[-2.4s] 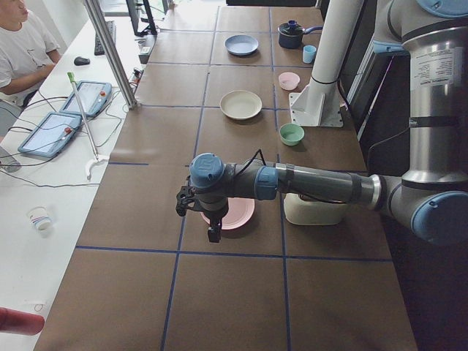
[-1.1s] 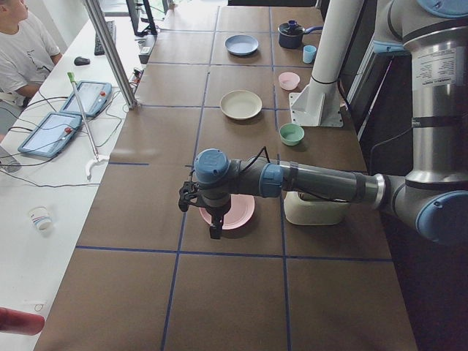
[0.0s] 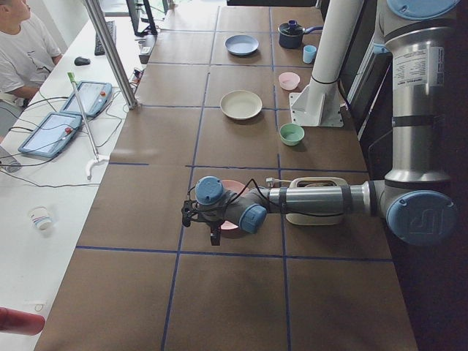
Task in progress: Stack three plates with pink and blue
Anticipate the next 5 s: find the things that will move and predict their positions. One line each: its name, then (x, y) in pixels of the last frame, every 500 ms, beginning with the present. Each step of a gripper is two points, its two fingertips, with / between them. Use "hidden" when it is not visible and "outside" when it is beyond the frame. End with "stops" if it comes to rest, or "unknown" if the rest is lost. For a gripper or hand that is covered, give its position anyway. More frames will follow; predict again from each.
pink plate: (227, 205) (227, 205) (223, 196) (216, 180) (209, 163) (220, 140) (231, 118) (241, 98) (241, 102) stops
left gripper: (215, 245)/(216, 238) (217, 242)/(217, 236) (214, 230)/(215, 225) (209, 210)/(209, 206) (203, 191)/(204, 186) (215, 164)/(215, 161) (226, 138)/(227, 135) (236, 116)/(236, 113) (236, 118)/(237, 114) stops
right gripper: outside (227, 7)/(227, 4) (227, 7)/(227, 5) (227, 8)/(227, 6) (227, 9)/(227, 7) (228, 10)/(228, 7) (228, 11)/(228, 8) (228, 12)/(228, 10) (230, 18)/(230, 15) (234, 27)/(233, 24) (237, 37)/(237, 34)

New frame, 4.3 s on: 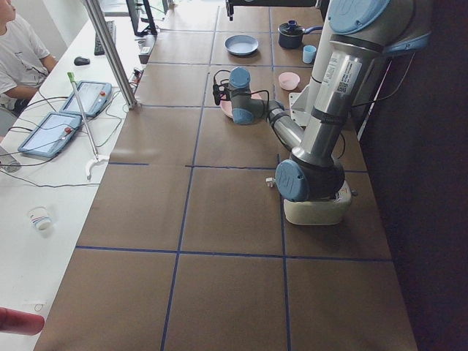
blue plate: (241, 45) (241, 45) (239, 47) (237, 49) (234, 64) (233, 81) (241, 99) stops
left gripper: (237, 120)/(238, 115) (236, 121)/(237, 115) (236, 120)/(237, 115) (237, 120)/(238, 115) (237, 120)/(238, 114) (237, 119)/(238, 114) (238, 119)/(238, 114) (237, 120)/(238, 115) (236, 121)/(237, 116) (217, 161)/(218, 156) (197, 202)/(199, 196)
right gripper: (231, 21)/(230, 18) (237, 35)/(237, 32) (237, 38)/(237, 35) (236, 39)/(236, 37) (235, 53)/(235, 51) (236, 70)/(236, 67) (247, 86)/(247, 83) (246, 84)/(246, 81) (244, 83)/(244, 79) (238, 59)/(238, 55) (231, 35)/(231, 31)

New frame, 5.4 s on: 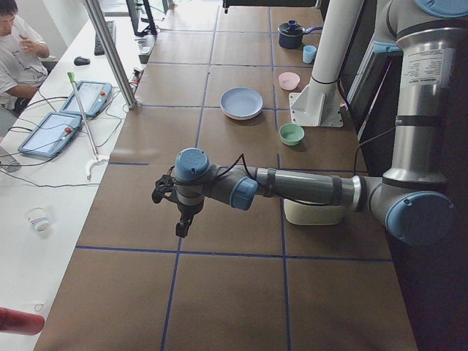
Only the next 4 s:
left gripper: (180, 237)/(182, 230) (188, 245)/(189, 238) (197, 252)/(196, 245) (202, 257)/(200, 250) (204, 257)/(202, 250) (205, 259)/(203, 251) (205, 260)/(205, 253) stops

